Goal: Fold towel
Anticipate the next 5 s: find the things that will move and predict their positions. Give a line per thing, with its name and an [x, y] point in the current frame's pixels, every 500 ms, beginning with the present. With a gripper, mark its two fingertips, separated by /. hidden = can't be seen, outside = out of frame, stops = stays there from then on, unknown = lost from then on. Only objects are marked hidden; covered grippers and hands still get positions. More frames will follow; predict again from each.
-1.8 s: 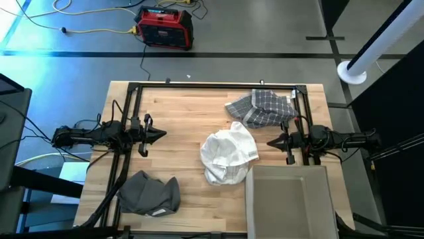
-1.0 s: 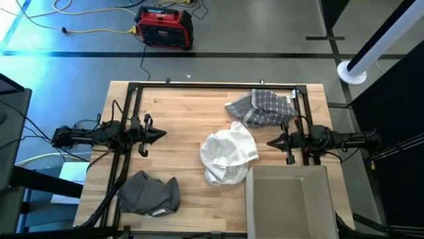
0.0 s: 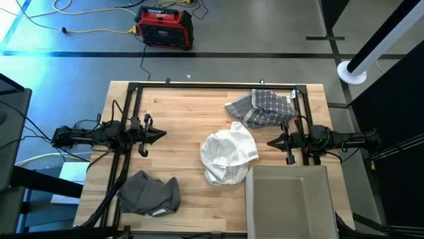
left gripper: [166, 132]/[166, 133] [161, 125]/[161, 127] [158, 111]/[158, 113] [173, 107]/[173, 109] [193, 107]/[193, 109] [234, 133]/[233, 135] [246, 148]/[244, 152] [251, 160]/[248, 167] [255, 171]/[251, 180] [256, 183]/[251, 189] [258, 190]/[253, 196]
right gripper: [267, 144]/[267, 143] [273, 135]/[273, 134] [301, 113]/[301, 112] [301, 107]/[301, 105] [293, 106]/[293, 104] [290, 107]/[290, 106] [288, 111]/[288, 109] [287, 114]/[287, 113] [283, 118]/[283, 116] [273, 122]/[273, 120] [266, 127]/[266, 125]

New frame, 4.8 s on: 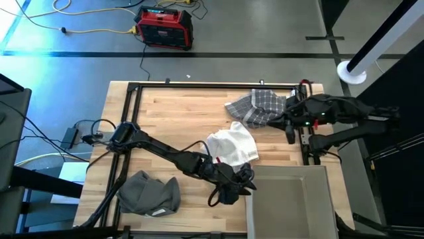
beige fabric bin: [290, 206] [291, 206] [291, 206] [290, 206] [290, 205] [290, 205] [290, 206] [287, 201] [261, 165] [244, 123] [230, 101]
white towel: [229, 154] [229, 154] [229, 154] [229, 154] [229, 154] [229, 154] [229, 154] [228, 154] [207, 152] [192, 151] [191, 150]
left gripper: [257, 189]/[252, 195] [260, 192]/[254, 197] [262, 195]/[257, 200] [255, 195]/[251, 199] [257, 197]/[252, 202] [260, 199]/[253, 204] [257, 202]/[250, 208] [251, 199]/[248, 202] [245, 177]/[243, 179] [241, 140]/[240, 142] [230, 117]/[229, 119]
right gripper: [267, 124]/[267, 122] [264, 132]/[264, 130] [262, 140]/[262, 138] [264, 144]/[264, 142] [264, 145]/[264, 143] [264, 146]/[264, 145] [264, 146]/[264, 145] [265, 148]/[265, 147] [281, 146]/[281, 144] [297, 142]/[297, 140] [299, 144]/[299, 142]

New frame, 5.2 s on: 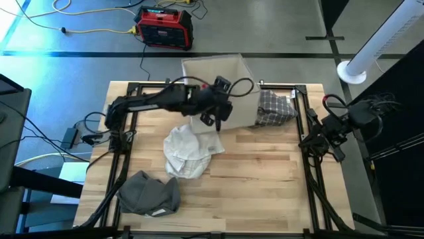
beige fabric bin: [221, 94] [217, 94] [215, 91] [213, 88] [210, 82] [208, 76] [207, 81] [208, 86] stops
left gripper: [224, 112]/[223, 114] [223, 116]/[221, 118] [219, 115]/[217, 117] [215, 115]/[213, 116] [213, 112]/[211, 114] [211, 109]/[210, 111] [207, 116]/[206, 118] [206, 114]/[204, 117] [206, 113]/[203, 120] [206, 118]/[202, 126] [202, 132]/[196, 141]
right gripper: [298, 147]/[298, 145] [296, 142]/[296, 140] [295, 141]/[295, 139] [294, 139]/[294, 138] [294, 138]/[294, 136] [293, 138]/[293, 136] [293, 138]/[293, 136] [293, 137]/[293, 135] [293, 137]/[293, 135] [293, 138]/[293, 136] [285, 140]/[285, 138]

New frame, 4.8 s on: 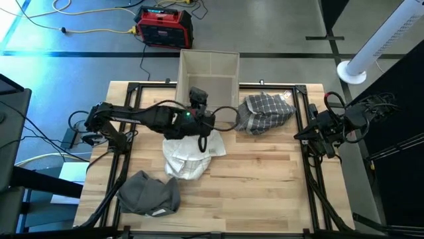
white towel: [192, 149] [192, 149] [192, 149] [192, 149] [192, 149] [192, 149] [198, 158] [216, 169] [231, 178] stops
left gripper: [207, 121]/[201, 131] [193, 155]/[186, 162] [173, 186]/[163, 190] [162, 192]/[152, 197] [162, 193]/[152, 198] [162, 193]/[152, 198] [162, 191]/[152, 197] [166, 187]/[156, 193] [171, 184]/[163, 191] [194, 183]/[187, 193] [216, 177]/[211, 189]
right gripper: [293, 138]/[293, 136] [269, 143]/[269, 141] [243, 149]/[243, 146] [223, 162]/[227, 145] [213, 160]/[217, 142] [213, 149]/[216, 136] [232, 143]/[234, 139] [245, 149]/[246, 147] [253, 159]/[254, 157] [255, 177]/[256, 175] [257, 189]/[258, 187]

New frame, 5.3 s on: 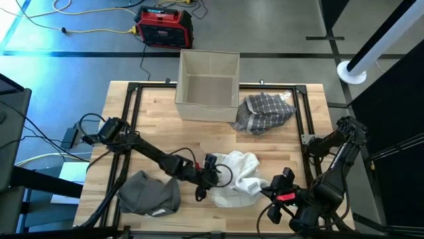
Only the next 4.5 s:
white towel: [233, 179] [233, 179] [233, 180] [229, 181] [220, 182] [211, 181] stops
left gripper: [221, 173]/[216, 185] [221, 173]/[216, 183] [220, 175]/[218, 180] [207, 165]/[206, 167] [190, 161]/[189, 163] [177, 166]/[176, 168] [175, 168]/[174, 170] [175, 168]/[174, 170] [178, 169]/[175, 173] [180, 169]/[175, 175]
right gripper: [260, 191]/[261, 189] [261, 189]/[261, 187] [261, 187]/[262, 185] [265, 180]/[266, 178] [262, 178]/[263, 176] [254, 182]/[255, 180] [251, 185]/[253, 181] [248, 190]/[252, 182] [246, 192]/[252, 182] [246, 193]/[252, 182]

